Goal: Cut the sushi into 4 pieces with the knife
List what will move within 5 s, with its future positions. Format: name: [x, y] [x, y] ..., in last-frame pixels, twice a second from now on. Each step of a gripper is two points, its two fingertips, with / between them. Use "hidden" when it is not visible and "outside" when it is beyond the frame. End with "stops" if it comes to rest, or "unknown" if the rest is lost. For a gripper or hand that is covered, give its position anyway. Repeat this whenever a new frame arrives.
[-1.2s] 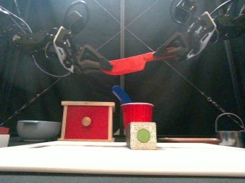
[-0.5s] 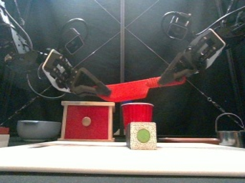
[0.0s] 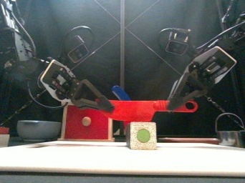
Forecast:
red plastic knife: [144, 109] [145, 113] [146, 113] [147, 130] [146, 133] [148, 109] [152, 110] [154, 129] [151, 129] [147, 119] [151, 101]
left gripper: [114, 109]/[112, 108] [115, 113]/[114, 112] [114, 113]/[113, 112] [113, 131]/[112, 130] [116, 134]/[115, 133] [117, 109]/[116, 107] [118, 109]/[117, 108] [119, 130]/[117, 128] [117, 131]/[115, 130] [115, 123]/[113, 121] [116, 103]/[114, 102]
right gripper: [169, 109]/[167, 107] [171, 113]/[169, 112] [172, 114]/[170, 112] [174, 132]/[172, 130] [171, 134]/[169, 132] [176, 110]/[173, 109] [181, 111]/[179, 109] [184, 131]/[181, 128] [178, 129]/[175, 127] [173, 118]/[171, 116] [182, 101]/[179, 99]

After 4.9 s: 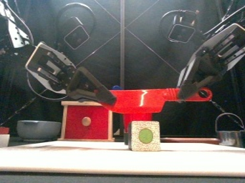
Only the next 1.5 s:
red plastic knife: [150, 99] [155, 109] [155, 134] [158, 134]
left gripper: [116, 102]/[114, 100] [117, 109]/[115, 108] [116, 136]/[115, 134] [118, 137]/[116, 135]
right gripper: [181, 99]/[178, 97] [188, 110]/[184, 109] [189, 137]/[186, 134] [194, 138]/[190, 136]

